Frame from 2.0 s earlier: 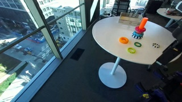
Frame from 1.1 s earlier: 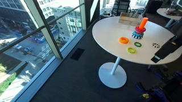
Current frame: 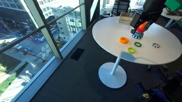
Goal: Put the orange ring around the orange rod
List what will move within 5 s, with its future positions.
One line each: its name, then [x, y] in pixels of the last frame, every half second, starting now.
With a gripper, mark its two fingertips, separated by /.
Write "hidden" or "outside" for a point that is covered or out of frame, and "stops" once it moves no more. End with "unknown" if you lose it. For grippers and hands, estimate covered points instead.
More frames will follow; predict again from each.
gripper: [145, 30]/[133, 33] [138, 28]/[127, 31] [140, 27]/[129, 29] [141, 27]/[130, 29] [144, 27]/[131, 28] [144, 30]/[132, 31] [142, 33]/[131, 33] [142, 36]/[131, 36] [140, 37]/[129, 37] [138, 38]/[127, 38] [137, 39]/[127, 39]

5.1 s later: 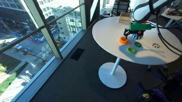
orange ring: [124, 40] [124, 40] [125, 41] [126, 39] [126, 38] [128, 34] [131, 27] [137, 18] [142, 14] [146, 14] [146, 15]
gripper: [137, 39]/[127, 39] [135, 40]/[126, 40] [133, 41]/[127, 40] [132, 41]/[129, 41] [131, 40]/[129, 40] [131, 34]/[130, 34] [136, 26]/[134, 26] [142, 17]/[140, 17] [148, 13]/[147, 13] [152, 13]/[151, 13] [152, 15]/[150, 15]

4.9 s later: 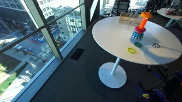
orange ring: [146, 15] [146, 16] [146, 17] [147, 18] [147, 19] [146, 21] [142, 26] stops
gripper: [152, 15]/[151, 15] [151, 16]/[150, 16] [152, 16]/[150, 16] [152, 18]/[150, 18] [153, 18]/[151, 18] [153, 20]/[151, 19] [156, 20]/[148, 19] [156, 18]/[144, 17] [158, 17]/[145, 17] [170, 14]/[155, 15] outside/[169, 8]

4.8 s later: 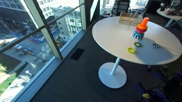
gripper: [179, 10]/[163, 11] outside/[175, 1] outside stops

